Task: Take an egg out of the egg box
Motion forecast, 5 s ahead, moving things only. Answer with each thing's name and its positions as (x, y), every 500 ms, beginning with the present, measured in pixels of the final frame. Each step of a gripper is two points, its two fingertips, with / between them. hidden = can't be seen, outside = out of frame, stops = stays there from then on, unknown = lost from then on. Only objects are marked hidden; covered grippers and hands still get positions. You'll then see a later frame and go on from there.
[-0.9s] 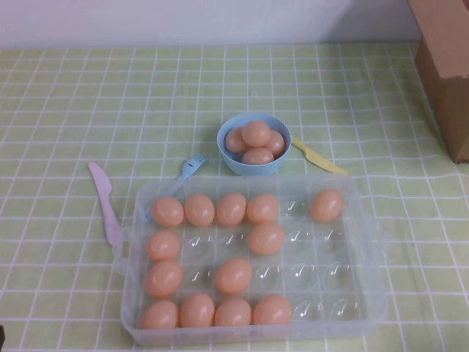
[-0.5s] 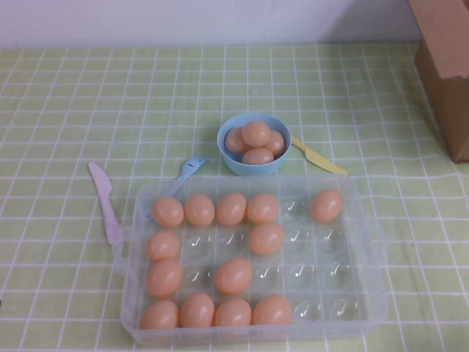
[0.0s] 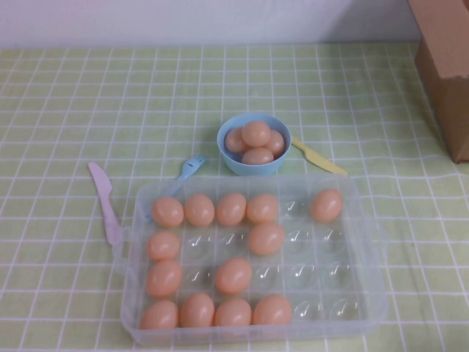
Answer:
brown egg: (163, 278) (163, 278) (163, 278) (163, 278) (163, 278) (163, 278) (162, 278) (178, 235) (197, 180) (228, 128) (239, 136)
robot's left gripper: outside (30, 277)/(30, 277) (58, 260)/(58, 260) (66, 238)/(66, 238) (152, 233)/(155, 235) (155, 254)/(187, 270) (153, 264)/(184, 279) (153, 266)/(181, 281) (159, 252)/(179, 264) (213, 109)/(234, 120) (226, 116)/(245, 124)

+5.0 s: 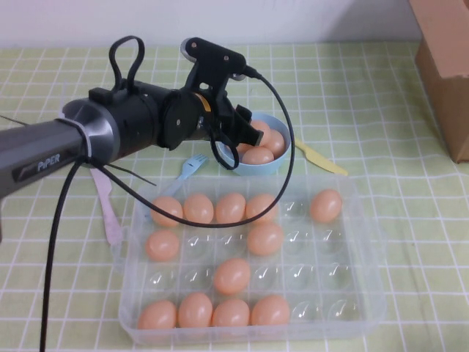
robot's left gripper: (226, 116)/(245, 124) (226, 127)/(245, 134) (225, 128)/(246, 135) (223, 106)/(248, 113) (212, 87)/(218, 90) (125, 81)/(126, 82) (87, 170)/(88, 170) (12, 235)/(12, 235) outside outside outside

